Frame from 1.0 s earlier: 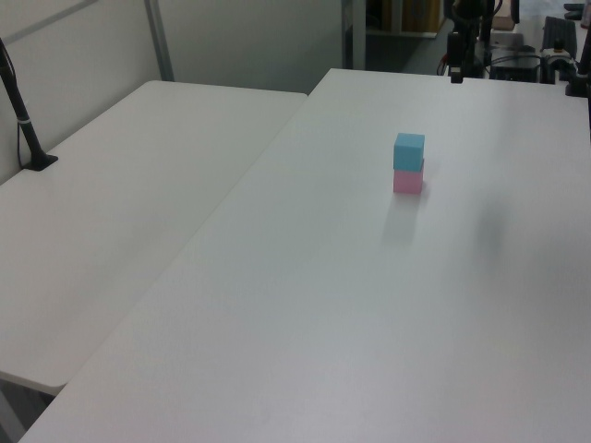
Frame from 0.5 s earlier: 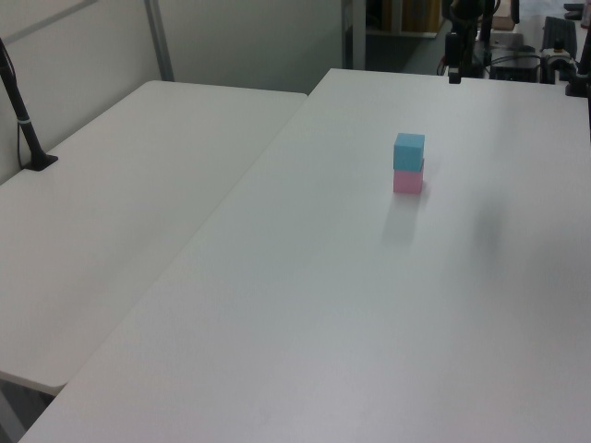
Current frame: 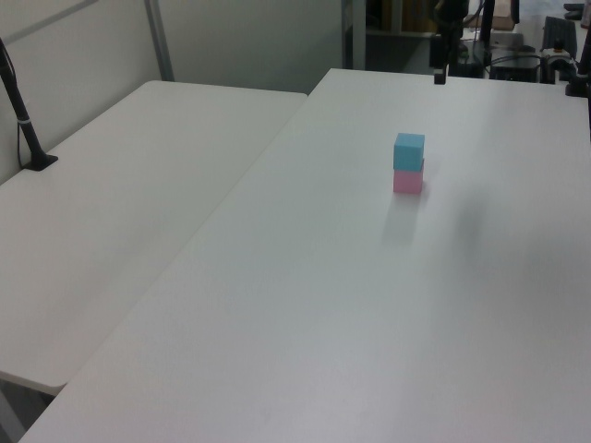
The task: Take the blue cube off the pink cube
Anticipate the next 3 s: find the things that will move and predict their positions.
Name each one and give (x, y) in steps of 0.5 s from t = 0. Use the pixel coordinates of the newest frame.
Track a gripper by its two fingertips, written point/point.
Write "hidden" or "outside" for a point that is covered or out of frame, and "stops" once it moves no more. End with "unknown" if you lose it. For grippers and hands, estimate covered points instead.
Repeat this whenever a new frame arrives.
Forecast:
blue cube: (409, 152) (409, 152) (409, 151) (413, 135) (440, 168) (455, 230) (457, 244)
gripper: (453, 67)/(441, 86) (415, 110)/(408, 131) (409, 143)/(405, 166) (414, 139)/(411, 155) (439, 166)/(440, 183) (456, 230)/(457, 250) (458, 247)/(459, 275)

